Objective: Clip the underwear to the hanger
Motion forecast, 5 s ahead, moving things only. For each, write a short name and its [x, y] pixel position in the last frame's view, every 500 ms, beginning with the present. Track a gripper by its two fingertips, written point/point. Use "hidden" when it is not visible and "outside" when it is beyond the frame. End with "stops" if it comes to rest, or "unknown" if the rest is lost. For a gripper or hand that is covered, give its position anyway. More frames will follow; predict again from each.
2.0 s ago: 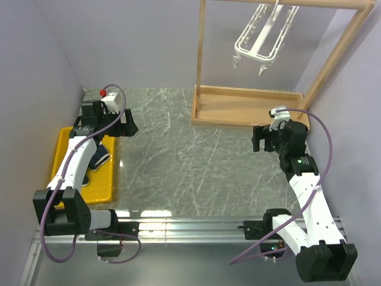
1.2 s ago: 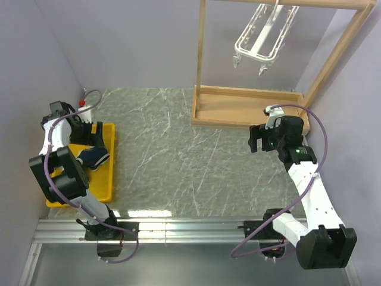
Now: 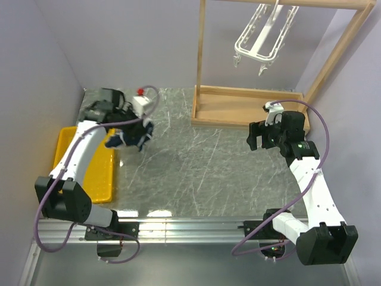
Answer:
navy underwear with white trim: [130, 135] [172, 185] [173, 185] [173, 185] [173, 185] [173, 185] [173, 185] [180, 176] [202, 154] [203, 177] [190, 174]
robot's left gripper: [145, 133]/[145, 133] [190, 180]/[193, 191] [166, 147]/[174, 158] [158, 162]/[165, 168] [154, 160]/[162, 166] [157, 162]/[164, 166] [163, 165]/[164, 166] [165, 157]/[165, 157] [174, 149]/[174, 149] [176, 160]/[176, 160] [155, 154]/[164, 158]
robot's right gripper: [248, 140]/[267, 135] [244, 146]/[261, 142] [234, 153]/[247, 150] [209, 173]/[217, 171] [193, 190]/[201, 189] [199, 186]/[207, 185] [199, 191]/[206, 191] [208, 173]/[208, 173] [237, 154]/[237, 154] [234, 162]/[234, 162] [222, 158]/[228, 157]

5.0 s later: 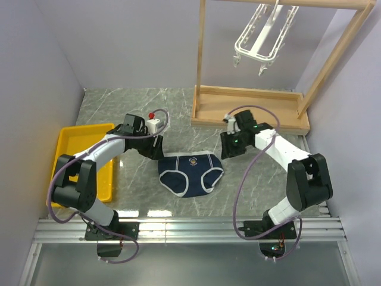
navy underwear with white trim: [190, 174] [190, 174] [189, 173] [192, 169] [195, 160] [195, 168] stops
robot's left gripper: [155, 154]/[164, 158] [157, 156]/[166, 159] [159, 157]/[167, 159] [164, 158]/[164, 158] [164, 136]/[164, 136] [164, 146]/[164, 146] [169, 143]/[172, 144] [168, 106]/[180, 116] [213, 84]/[221, 101] [255, 80]/[265, 94] [254, 69]/[267, 77]
robot's right gripper: [222, 158]/[228, 157] [215, 163]/[220, 164] [211, 161]/[213, 162] [218, 150]/[218, 150] [234, 138]/[234, 138] [234, 162]/[234, 162] [226, 157]/[228, 155] [241, 135]/[254, 131] [261, 106]/[278, 104] [273, 83]/[288, 84] [274, 77]/[288, 79]

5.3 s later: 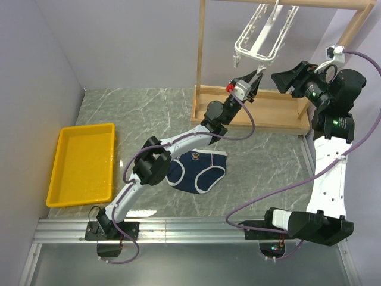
robot's left gripper: [257, 71]/[262, 74] [258, 78]/[262, 81] [257, 66]/[267, 75] [260, 66]/[269, 74] [260, 70]/[269, 78] [261, 69]/[264, 72] [262, 72]/[265, 74] [263, 72]/[265, 74] [263, 72]/[266, 74] [263, 72]/[266, 75] [251, 76]/[261, 88]
robot's right gripper: [273, 74]/[287, 76] [269, 73]/[279, 74] [261, 69]/[268, 68] [258, 67]/[265, 66] [257, 67]/[263, 67] [259, 67]/[267, 66] [265, 64]/[275, 63] [256, 67]/[266, 65] [257, 67]/[264, 66] [261, 66]/[263, 66] [262, 64]/[262, 64]

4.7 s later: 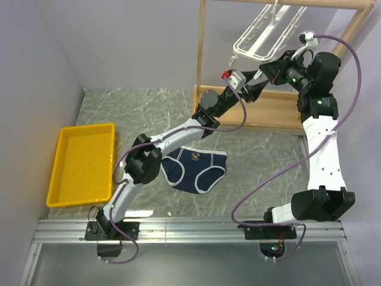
navy underwear with white trim: [193, 168] [193, 168] [193, 168] [193, 168] [193, 168] [199, 166] [203, 160] [235, 126] [239, 115] [244, 107] [246, 103]
robot's left gripper: [259, 71]/[268, 80] [230, 79]/[238, 99] [209, 143]/[223, 153] [212, 155]/[226, 159] [212, 157]/[226, 161] [219, 152]/[221, 153] [222, 138]/[222, 138] [239, 105]/[239, 105] [247, 92]/[247, 92] [252, 85]/[252, 85] [254, 81]/[254, 81]

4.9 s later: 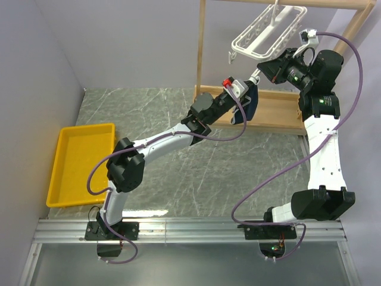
navy underwear with white trim: [246, 104] [247, 101] [248, 102] [248, 100] [249, 99] [249, 98] [248, 97] [247, 97] [247, 94] [248, 92] [250, 93]
robot's left gripper: [254, 81]/[254, 81] [256, 80]/[256, 80] [256, 79]/[256, 79] [256, 79]/[256, 79] [257, 76]/[257, 76] [256, 76]/[256, 76] [255, 75]/[255, 75] [255, 75]/[255, 75] [255, 71]/[255, 71] [256, 66]/[256, 66] [256, 66]/[260, 70]
robot's right gripper: [259, 65]/[259, 65] [259, 65]/[259, 65] [259, 65]/[260, 65] [258, 66]/[261, 65] [260, 65]/[263, 65] [261, 64]/[263, 64] [261, 63]/[263, 63] [261, 63]/[263, 63] [260, 62]/[265, 62] [258, 64]/[265, 64] [257, 64]/[268, 65]

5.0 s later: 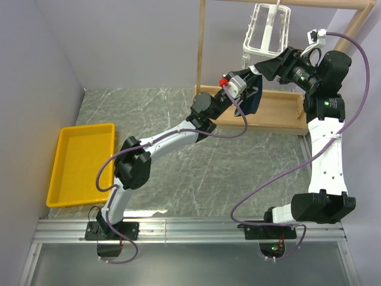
navy underwear with white trim: [250, 93] [258, 102] [255, 107] [252, 106] [251, 108] [256, 106] [251, 107] [248, 105] [253, 108] [256, 106] [257, 105]
robot's left gripper: [256, 66]/[260, 70] [254, 88]/[261, 97] [244, 94]/[255, 113] [226, 83]/[234, 98] [231, 66]/[236, 76] [235, 53]/[240, 64] [242, 61]/[245, 68] [245, 63]/[246, 64] [246, 67]/[247, 68] [243, 66]/[244, 67] [244, 63]/[245, 64]
robot's right gripper: [257, 64]/[269, 65] [265, 66]/[278, 68] [274, 70]/[289, 70] [272, 75]/[287, 72] [255, 96]/[267, 90] [247, 98]/[259, 91] [242, 91]/[254, 85] [241, 84]/[253, 77] [240, 75]/[252, 70] [237, 73]/[249, 67] [240, 80]/[251, 73]

